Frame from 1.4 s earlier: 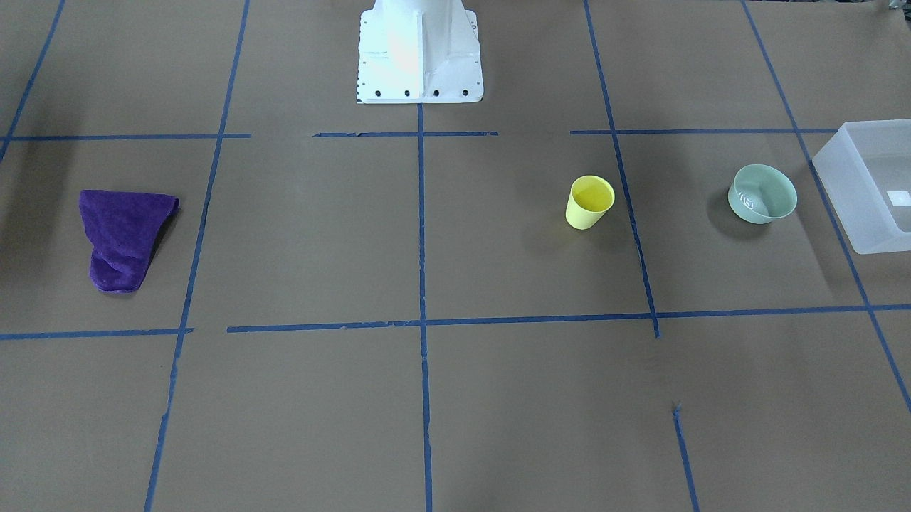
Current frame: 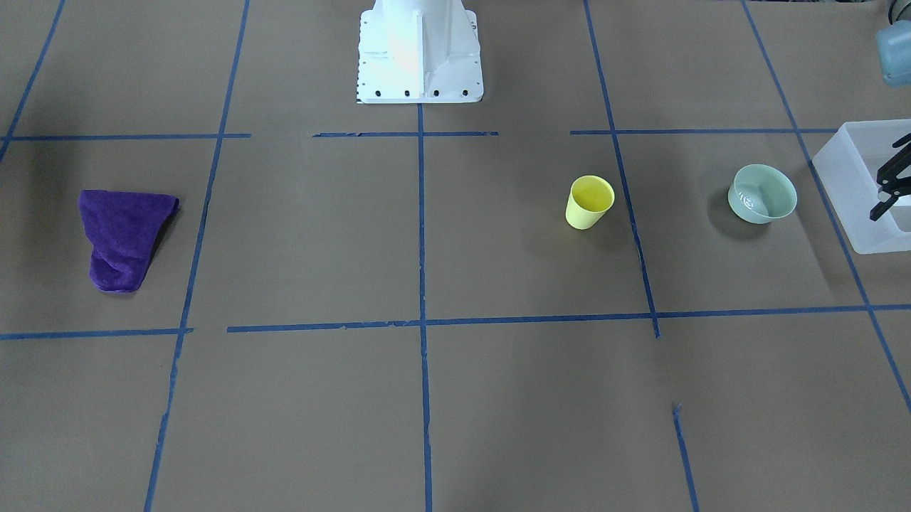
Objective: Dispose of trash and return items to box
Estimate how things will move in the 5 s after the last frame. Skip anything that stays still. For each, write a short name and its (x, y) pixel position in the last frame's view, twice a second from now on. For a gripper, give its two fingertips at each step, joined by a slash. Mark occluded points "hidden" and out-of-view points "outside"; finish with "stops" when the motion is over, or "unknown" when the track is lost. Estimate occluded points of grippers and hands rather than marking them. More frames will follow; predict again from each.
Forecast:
yellow cup: (589, 202) (589, 202) (589, 202) (590, 202) (611, 202) (632, 203) (646, 203) hidden hidden hidden (888, 152)
robot's left gripper: outside/(874, 218) (829, 260)/(764, 233) (681, 228)/(627, 218) (632, 206)/(593, 208) (627, 197)/(591, 200) (613, 197)/(610, 197) (724, 203)/(722, 203) outside outside outside outside

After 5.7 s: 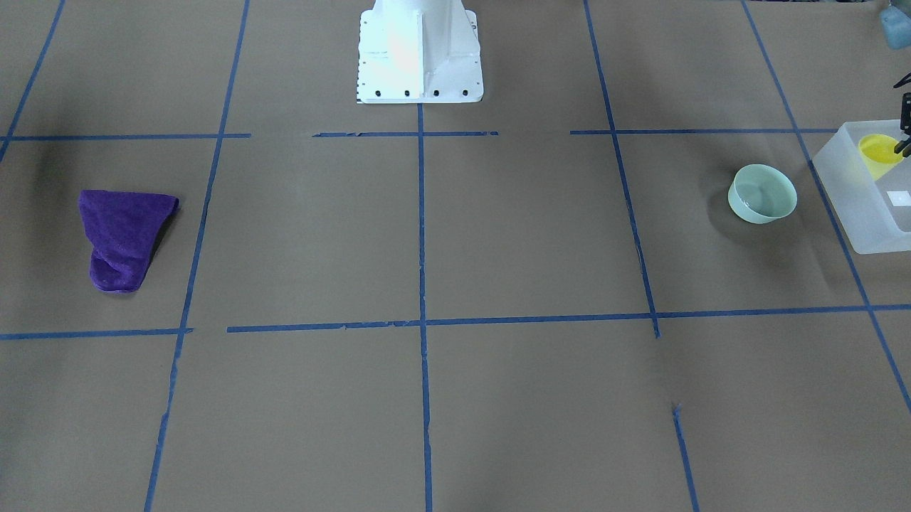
robot's left gripper: (901, 154)/(897, 152) (902, 158)/(889, 152) outside/(887, 164) outside/(900, 175) outside/(908, 178) outside/(910, 179) outside/(910, 180) outside outside outside outside
robot's right gripper: outside outside outside (94, 195)/(32, 215) (120, 207)/(65, 224) (121, 217)/(85, 228) (110, 225)/(109, 225) (63, 217)/(62, 217) outside outside outside

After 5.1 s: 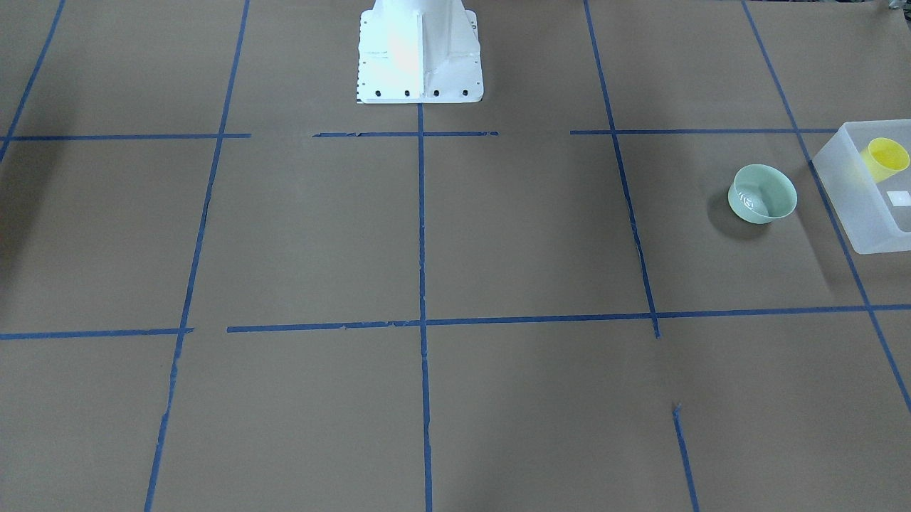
robot's left gripper: outside (902, 187)/(854, 179) (840, 201)/(805, 196) (817, 202)/(788, 199) (788, 203)/(783, 202) (781, 188)/(780, 188) (880, 171)/(879, 170) outside outside outside outside

